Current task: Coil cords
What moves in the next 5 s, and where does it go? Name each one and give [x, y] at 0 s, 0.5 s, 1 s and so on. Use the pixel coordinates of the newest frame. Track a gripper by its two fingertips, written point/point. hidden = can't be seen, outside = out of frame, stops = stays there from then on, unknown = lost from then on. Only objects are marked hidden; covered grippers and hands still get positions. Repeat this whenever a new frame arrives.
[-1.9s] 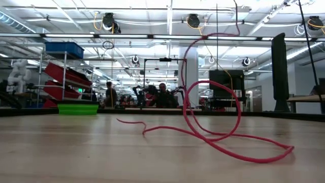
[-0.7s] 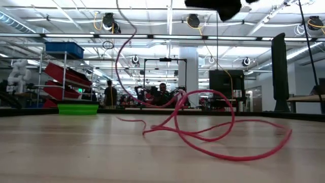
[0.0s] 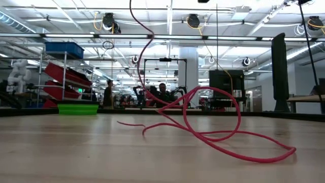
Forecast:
red cord: [197, 113] [195, 113] [193, 113] [192, 113] [193, 113] [195, 113] [195, 113] [201, 112] [219, 109] [229, 108] [226, 111]

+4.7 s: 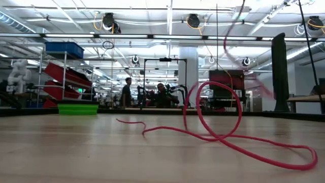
red cord: [229, 109] [225, 112] [221, 114] [219, 114] [212, 116] [208, 117] [208, 118] [207, 118] [207, 117] [207, 117] [213, 114]
right gripper: outside outside [167, 51]/[165, 47] outside [159, 24]/[157, 10] outside outside outside outside outside outside

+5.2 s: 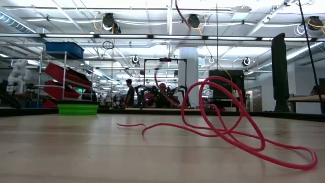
right gripper: outside [189, 4]/[186, 1] [165, 36]/[162, 33] [168, 13]/[165, 8] outside outside outside outside outside outside outside

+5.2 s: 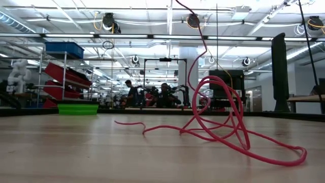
red cord: [219, 113] [221, 113] [212, 115] [207, 115] [204, 117] [205, 117] [206, 117] [205, 115] [202, 114] [209, 115] [213, 115]
right gripper: outside outside [153, 27]/[151, 23] [128, 36]/[125, 33] outside outside outside outside outside outside outside

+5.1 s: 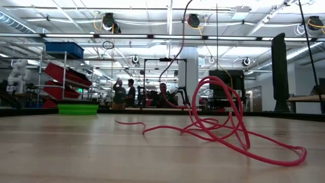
red cord: [214, 115] [213, 116] [211, 116] [207, 116] [204, 116] [204, 116] [205, 116] [204, 116] [203, 117] [206, 117] [206, 117]

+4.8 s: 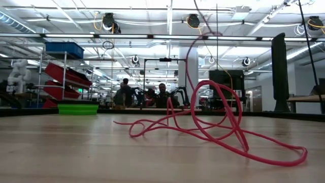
red cord: [208, 117] [204, 117] [200, 117] [198, 117] [197, 117] [197, 117] [197, 117] [197, 117] [198, 115] [202, 116] [203, 117]
right gripper: outside [150, 43]/[144, 10] [154, 32]/[150, 16] outside outside outside outside outside outside outside outside

